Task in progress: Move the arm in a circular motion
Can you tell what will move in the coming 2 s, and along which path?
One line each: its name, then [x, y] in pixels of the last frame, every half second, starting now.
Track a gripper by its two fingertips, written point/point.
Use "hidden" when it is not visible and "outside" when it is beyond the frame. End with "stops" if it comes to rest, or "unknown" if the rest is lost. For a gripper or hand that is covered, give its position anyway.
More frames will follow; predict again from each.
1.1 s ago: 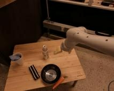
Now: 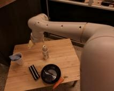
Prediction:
robot's right gripper: [29, 49]/[41, 42] [33, 40]/[44, 34] [46, 34]/[56, 32] [56, 36]/[67, 35] [61, 44]/[72, 44]

